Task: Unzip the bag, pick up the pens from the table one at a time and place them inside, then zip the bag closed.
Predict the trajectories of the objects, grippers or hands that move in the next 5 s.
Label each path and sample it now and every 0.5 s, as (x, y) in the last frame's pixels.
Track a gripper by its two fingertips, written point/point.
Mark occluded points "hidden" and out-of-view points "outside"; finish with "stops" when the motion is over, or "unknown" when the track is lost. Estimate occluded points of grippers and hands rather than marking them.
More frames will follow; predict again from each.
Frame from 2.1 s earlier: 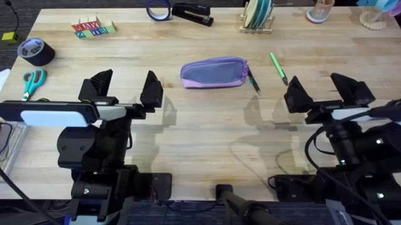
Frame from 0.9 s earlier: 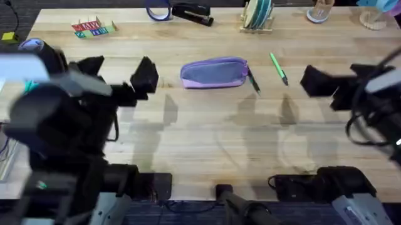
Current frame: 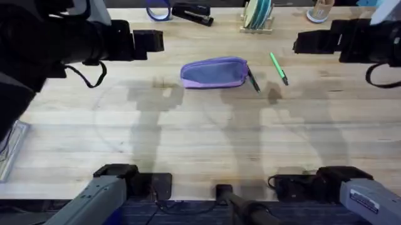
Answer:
robot's left gripper: (117, 42)/(152, 42) (117, 42)/(152, 42) (129, 29)/(163, 40) (150, 34)/(177, 58) (150, 32)/(176, 57) (149, 32)/(176, 57) (153, 33)/(176, 61) (160, 43)/(176, 69) (166, 48)/(177, 76) (170, 49)/(178, 75) (177, 54)/(184, 78)

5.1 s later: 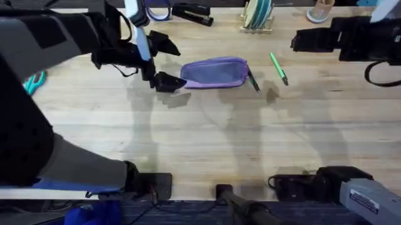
robot's left gripper: (180, 55)/(186, 79) (189, 52)/(195, 76) (189, 54)/(195, 78) (192, 66)/(192, 67) stops
robot's right gripper: (295, 43)/(328, 44) (295, 43)/(327, 44) (295, 43)/(327, 44) (295, 43)/(327, 44) (292, 44)/(324, 43) (280, 49)/(307, 48) (278, 47)/(302, 50) (270, 53)/(297, 55) (252, 61)/(283, 59) (239, 67)/(268, 65) (232, 69)/(258, 67)

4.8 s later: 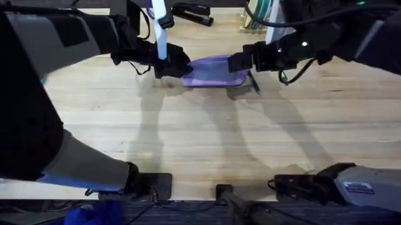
robot's right gripper: (234, 68)/(262, 66) (231, 71)/(257, 69) (230, 68)/(255, 67) (234, 68)/(252, 67) (240, 69)/(245, 68) (242, 69)/(242, 69) (250, 53)/(250, 53) (250, 52)/(250, 52) (240, 47)/(241, 47) (225, 44)/(225, 44) (206, 53)/(206, 53)

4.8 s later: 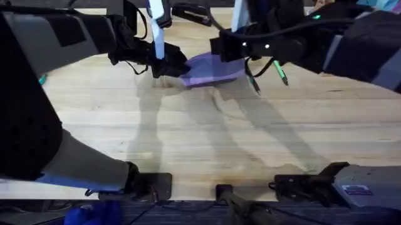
robot's left gripper: (190, 66)/(190, 66) (190, 66)/(190, 66) (190, 66)/(190, 66) (190, 66)/(190, 66) (190, 66)/(190, 66) (190, 66)/(190, 66) (187, 54)/(194, 78) stops
robot's right gripper: (215, 45)/(215, 45) (198, 54)/(198, 54) (189, 54)/(189, 54) (174, 58)/(174, 58) (177, 53)/(177, 53) (187, 25)/(216, 23) (188, 25)/(217, 22) (195, 47)/(222, 36) (209, 42)/(234, 23) (219, 45)/(235, 24) (230, 34)/(230, 34)

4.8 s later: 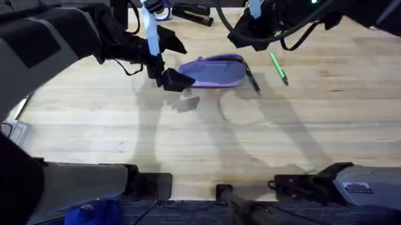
robot's right gripper: (229, 34)/(229, 34) (228, 40)/(228, 40) (227, 56)/(227, 56) (226, 63)/(226, 63) (224, 67)/(224, 67) (224, 68)/(224, 67) (222, 81)/(225, 55) (222, 81)/(225, 55) (221, 80)/(226, 54) (223, 61)/(236, 31) (247, 50)/(274, 29)

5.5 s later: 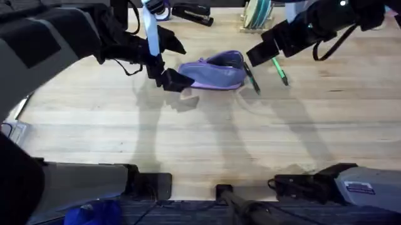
dark green pen: (253, 79) (253, 79) (253, 79) (253, 79) (252, 78) (253, 73) (258, 61) (262, 48) (257, 44) (246, 61) (242, 61)
robot's right gripper: (255, 57)/(285, 42) (259, 57)/(289, 47) (253, 75)/(280, 67) (249, 80)/(274, 72) (247, 86)/(270, 79) (257, 83)/(260, 82) (258, 81)/(258, 81) (261, 54)/(262, 54) (259, 47)/(259, 46) (253, 66)/(253, 66) (251, 65)/(251, 65)

